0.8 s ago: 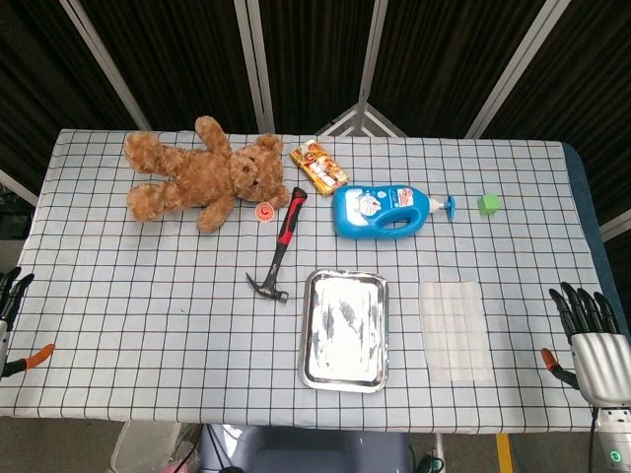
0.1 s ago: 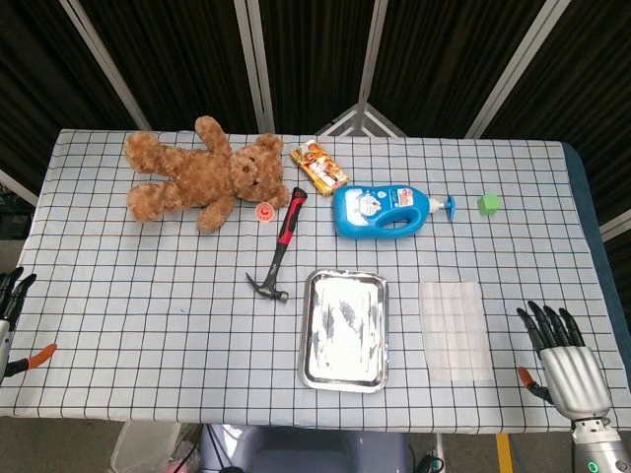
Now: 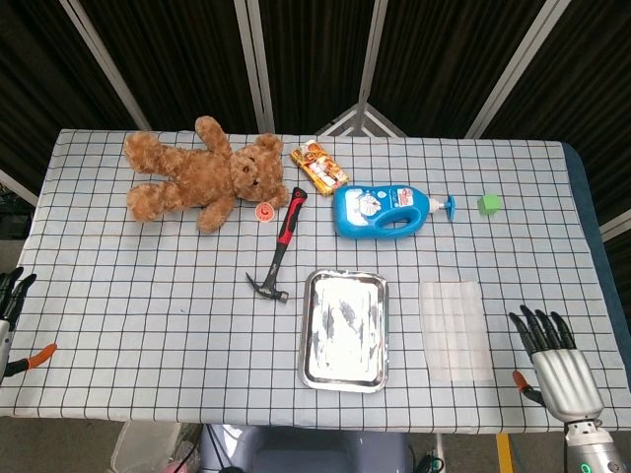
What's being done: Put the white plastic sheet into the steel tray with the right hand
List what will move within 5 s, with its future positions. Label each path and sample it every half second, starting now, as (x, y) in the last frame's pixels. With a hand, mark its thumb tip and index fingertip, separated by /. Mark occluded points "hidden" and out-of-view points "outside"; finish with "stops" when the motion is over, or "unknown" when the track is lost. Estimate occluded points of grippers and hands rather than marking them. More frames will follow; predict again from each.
white plastic sheet: (455, 330) (455, 330) (455, 330) (455, 330) (455, 330) (454, 330) (451, 325) (445, 315) (437, 306) (433, 302) (418, 305)
right hand: (515, 372)/(511, 314) (480, 389)/(470, 333) (473, 390)/(462, 335) (482, 384)/(472, 330) (484, 383)/(475, 329) (483, 382)/(475, 328) (481, 375)/(473, 324) (474, 365)/(465, 316) (460, 352)/(454, 327) (449, 340)/(447, 335) (432, 318)/(429, 313)

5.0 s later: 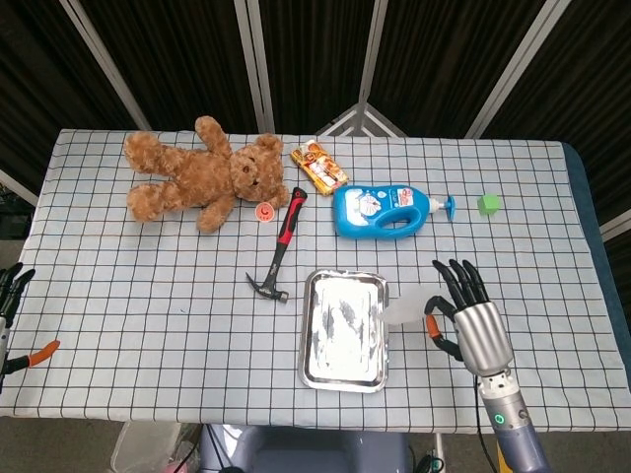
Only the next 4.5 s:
white plastic sheet: (416, 305) (369, 328) (355, 329) (361, 327) (369, 331) (363, 333) (353, 331) (349, 329) (345, 330) (344, 330)
right hand: (430, 316)/(427, 311) (390, 331)/(387, 326) (378, 327)/(376, 322) (383, 339)/(381, 335) (392, 364)/(390, 360) (384, 375)/(381, 371) (375, 371)/(373, 367) (374, 372)/(365, 358) (379, 373)/(369, 339) (439, 347)/(434, 300)

